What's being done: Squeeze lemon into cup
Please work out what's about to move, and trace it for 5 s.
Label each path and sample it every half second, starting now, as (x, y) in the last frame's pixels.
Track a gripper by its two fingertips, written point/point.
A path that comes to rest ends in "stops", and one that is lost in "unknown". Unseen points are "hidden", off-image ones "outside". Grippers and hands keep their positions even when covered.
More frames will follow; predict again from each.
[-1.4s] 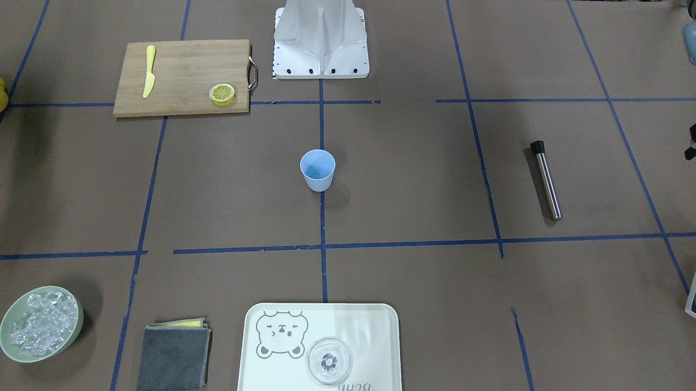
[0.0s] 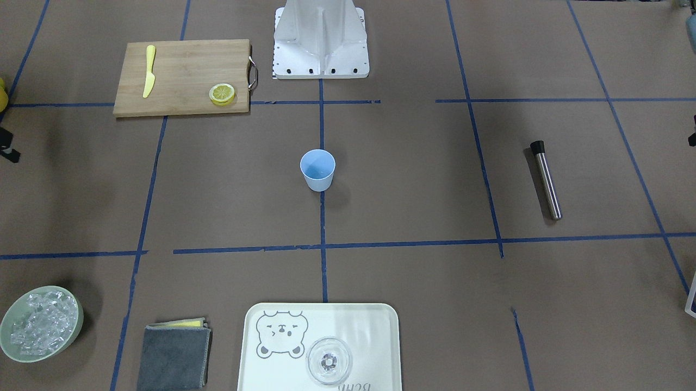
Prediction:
robot's right gripper: (72, 151)/(30, 157) (178, 127)/(142, 130) (220, 100)/(188, 99) (228, 91)/(196, 89) (233, 89)/(201, 88) (236, 91)/(204, 89) (236, 93)/(204, 91) (234, 95)/(203, 93) (230, 98)/(204, 96) (226, 98)/(204, 97) (222, 96)/(204, 94)

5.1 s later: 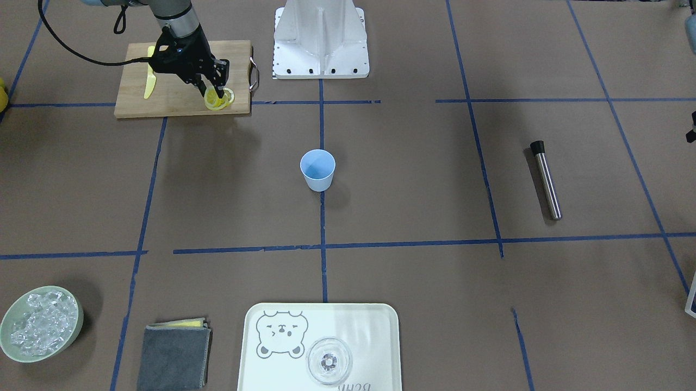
lemon slice: (213, 98) (230, 102) (247, 106) (264, 110) (291, 141) (307, 159) (312, 166) (315, 168) stops
robot's left gripper: outside/(687, 143) outside/(684, 141) outside/(684, 141) outside/(684, 140) outside/(684, 140) outside/(683, 139) outside/(683, 139) outside/(683, 139) outside/(664, 151) (622, 186)/(588, 183) (575, 203)/(544, 201)
robot's right gripper: (221, 96)/(204, 94) (218, 98)/(204, 96) (234, 94)/(219, 93) (269, 107)/(253, 105) (302, 142)/(284, 139) (321, 164)/(301, 160) (323, 163)/(301, 158) (325, 159)/(298, 153) (309, 149)/(272, 143) (240, 145)/(199, 142) (215, 150)/(173, 147)

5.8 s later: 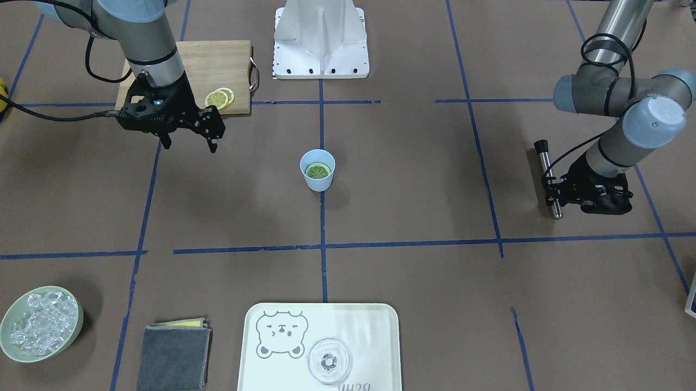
steel muddler with black tip: (548, 179) (536, 170) (472, 158) (406, 148) (362, 142) (337, 143) (330, 150) (323, 157) (320, 156) (317, 155) (315, 153)
robot's left gripper: (555, 204)/(545, 204) (536, 194)/(524, 193) (483, 176)/(470, 173) (417, 163)/(401, 158) (367, 147)/(350, 141) (342, 149)/(326, 145) (335, 154)/(320, 150) (326, 156)/(312, 152) (325, 164)/(311, 161) (323, 164)/(309, 161) (318, 154)/(304, 151)
robot's right gripper: (213, 150)/(171, 147) (213, 148)/(171, 145) (201, 146)/(159, 143) (190, 150)/(148, 145) (164, 152)/(121, 147) (154, 151)/(111, 145) stops

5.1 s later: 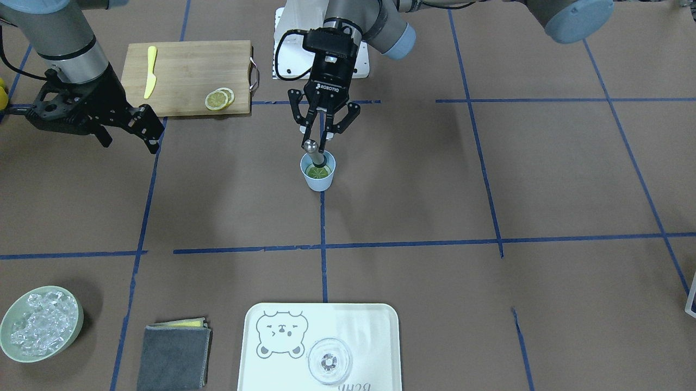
steel muddler with black tip: (314, 153) (366, 168) (418, 183) (480, 179) (541, 168) (550, 160) (547, 162) (543, 165) (540, 168) stops
robot's left gripper: (317, 150)/(303, 146) (325, 114)/(308, 109) (409, 179)/(393, 175) (504, 217)/(488, 214) (552, 193)/(539, 192) (561, 184)/(550, 185) (558, 187)/(548, 188) (555, 193)/(544, 193) (550, 195)/(540, 195) (556, 189)/(525, 187) (616, 176)/(575, 169)
robot's right gripper: (155, 151)/(112, 144) (156, 150)/(112, 144) (155, 151)/(112, 145) (156, 152)/(112, 145) (156, 153)/(113, 147) (157, 153)/(113, 147) (157, 153)/(114, 147) (157, 153)/(114, 147) (157, 153)/(114, 147) (157, 153)/(113, 147) (126, 159)/(79, 154)

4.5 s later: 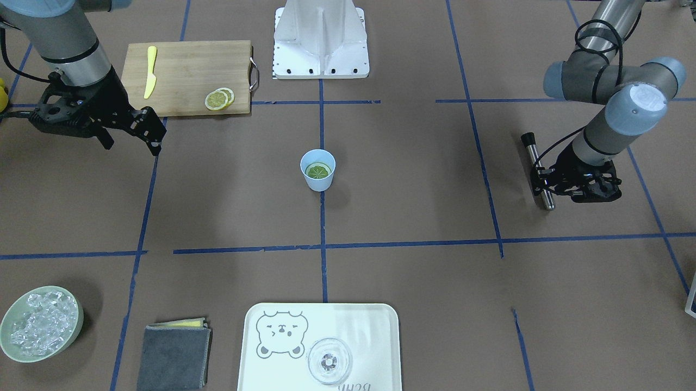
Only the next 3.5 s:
robot's left gripper: (556, 189)/(525, 188) (615, 176)/(573, 169) outside/(678, 154) outside outside stops
robot's right gripper: (157, 153)/(113, 147) (127, 159)/(80, 154) (36, 172)/outside outside outside stops

